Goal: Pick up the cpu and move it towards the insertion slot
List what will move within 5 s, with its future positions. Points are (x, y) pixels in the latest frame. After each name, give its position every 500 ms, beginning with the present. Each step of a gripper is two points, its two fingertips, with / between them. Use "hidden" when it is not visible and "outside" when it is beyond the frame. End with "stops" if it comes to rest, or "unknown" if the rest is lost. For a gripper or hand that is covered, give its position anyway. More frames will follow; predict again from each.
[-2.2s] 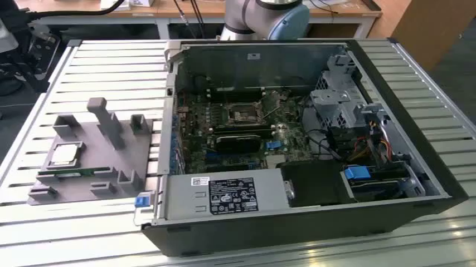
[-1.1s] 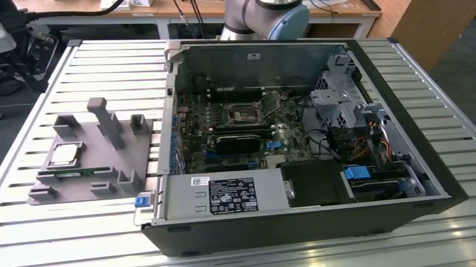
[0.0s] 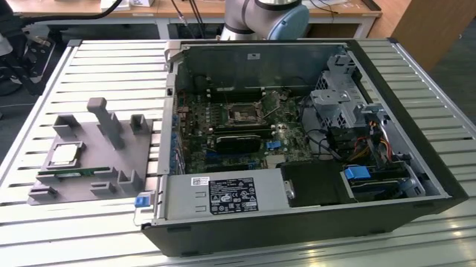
gripper: (38, 91)/(37, 91) (38, 92)/(37, 92) (37, 93)/(37, 93) (36, 94)/(36, 94) (36, 95)/(36, 95) (36, 96)/(36, 96) (35, 98)/(35, 98) (40, 99)/(30, 100) (46, 100)/(25, 102) (49, 102)/(22, 103) (49, 103)/(23, 104)

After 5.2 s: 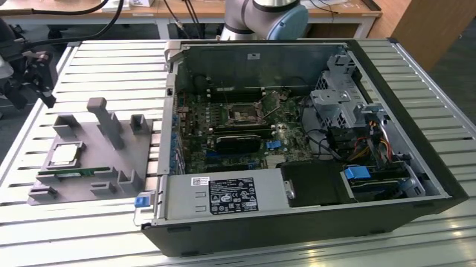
gripper: (50, 104)/(23, 105) (51, 106)/(24, 107) (52, 108)/(25, 110) (52, 110)/(26, 111) (53, 111)/(27, 112) (53, 112)/(27, 114) (53, 114)/(28, 115) (54, 115)/(28, 116) (54, 116)/(29, 118) stops

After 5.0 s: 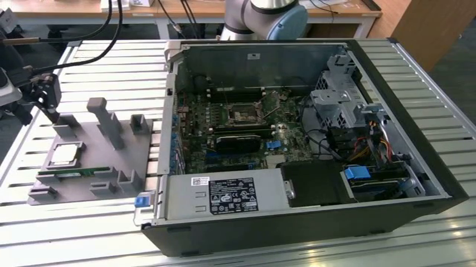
gripper: (54, 119)/(29, 121) (54, 120)/(29, 122) (54, 122)/(29, 124) (54, 124)/(29, 125) (52, 126)/(28, 127) (51, 128)/(32, 129) (53, 130)/(32, 132) (56, 133)/(32, 135) (58, 135)/(31, 137) stops

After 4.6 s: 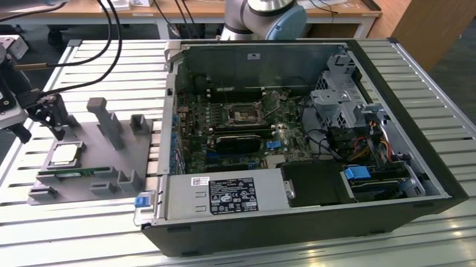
gripper: (59, 137)/(28, 139) (60, 138)/(29, 140) (61, 139)/(30, 141) (63, 141)/(30, 143) (65, 142)/(31, 144) (68, 143)/(35, 146) (69, 143)/(36, 146) (70, 145)/(38, 148) (72, 145)/(40, 148) stops

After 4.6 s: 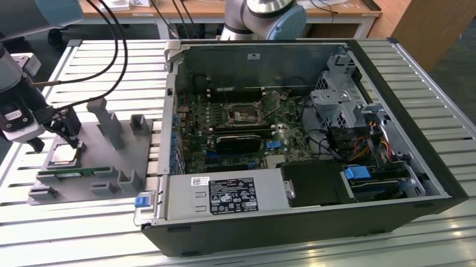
gripper: (74, 145)/(42, 148) (74, 146)/(43, 149) (75, 146)/(43, 150) (76, 147)/(44, 151) (77, 149)/(46, 153) (78, 150)/(47, 154) (78, 150)/(47, 154) (78, 151)/(47, 155) stops

